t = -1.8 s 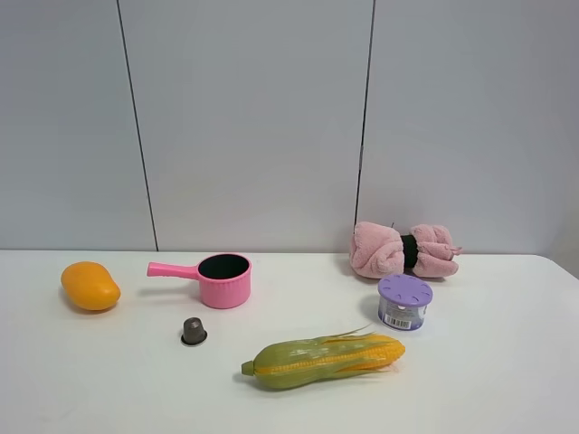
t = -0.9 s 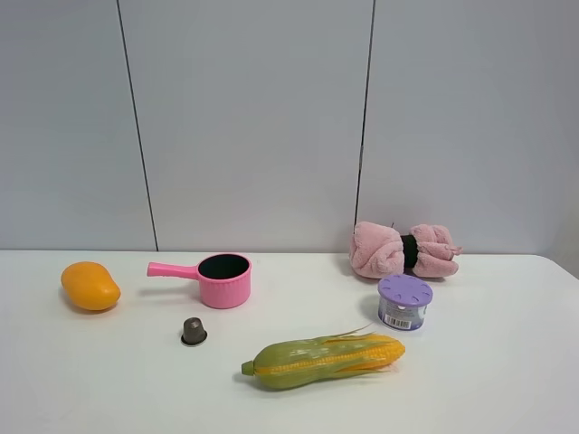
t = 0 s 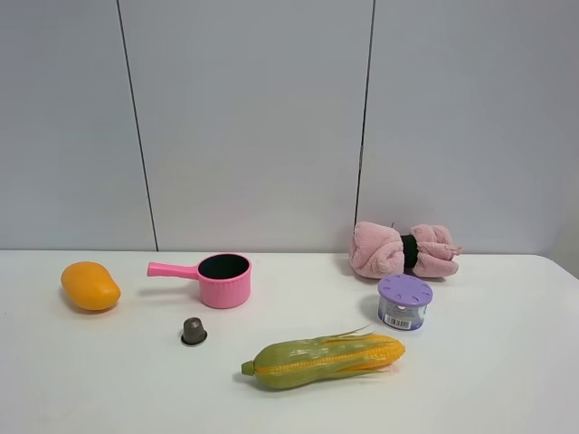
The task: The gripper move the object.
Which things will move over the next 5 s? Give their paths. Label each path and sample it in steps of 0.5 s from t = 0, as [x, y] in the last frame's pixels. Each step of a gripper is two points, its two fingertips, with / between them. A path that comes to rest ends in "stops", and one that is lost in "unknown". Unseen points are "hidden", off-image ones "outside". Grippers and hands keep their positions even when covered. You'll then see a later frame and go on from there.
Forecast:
black two-finger gripper: outside outside outside outside outside outside [432, 193]/[495, 192] [408, 228]/[468, 224] [384, 263]/[440, 256] [369, 290]/[423, 280] [373, 300]/[425, 288]

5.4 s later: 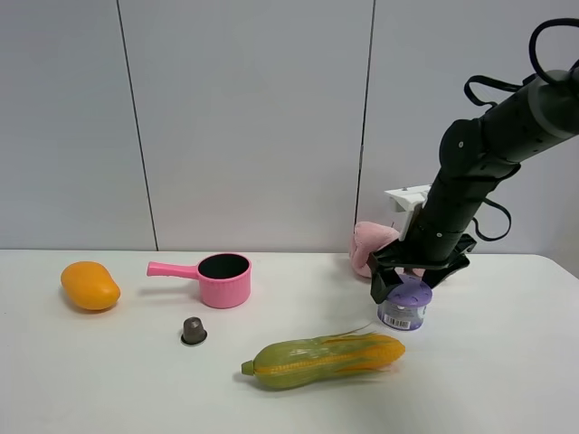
small clear tub with purple lid: [404, 302] [406, 284] [407, 265] [401, 239] [348, 177] [211, 168] [125, 264] [116, 333] [115, 338] [117, 349] [112, 346]
black two-finger gripper: [377, 302]/[425, 289] [380, 288]/[426, 277] [382, 275]/[428, 264] [376, 253]/[422, 242] [324, 192]/[369, 181] [180, 187]/[227, 174] [93, 289]/[136, 268] [93, 363]/[127, 333] [97, 369]/[125, 338] [102, 383]/[126, 349] [95, 378]/[120, 346]

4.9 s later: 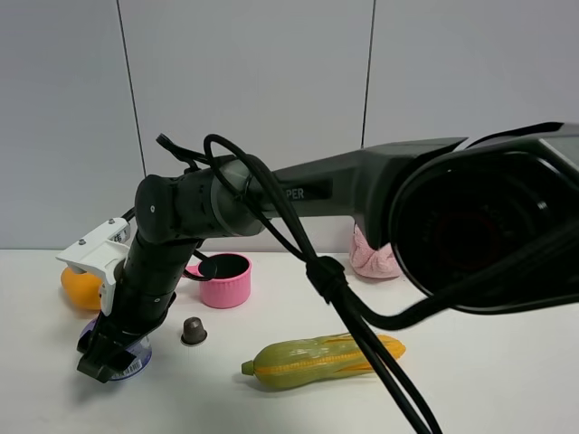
small clear tub with purple lid: [117, 347] [105, 344] stops
black two-finger gripper: [101, 381]/[125, 347] [77, 366]/[104, 339] [37, 246]/[86, 229] [0, 98]/[80, 86] outside outside outside [298, 45]/[370, 43] [360, 77]/[434, 72] [449, 122]/[525, 114] outside

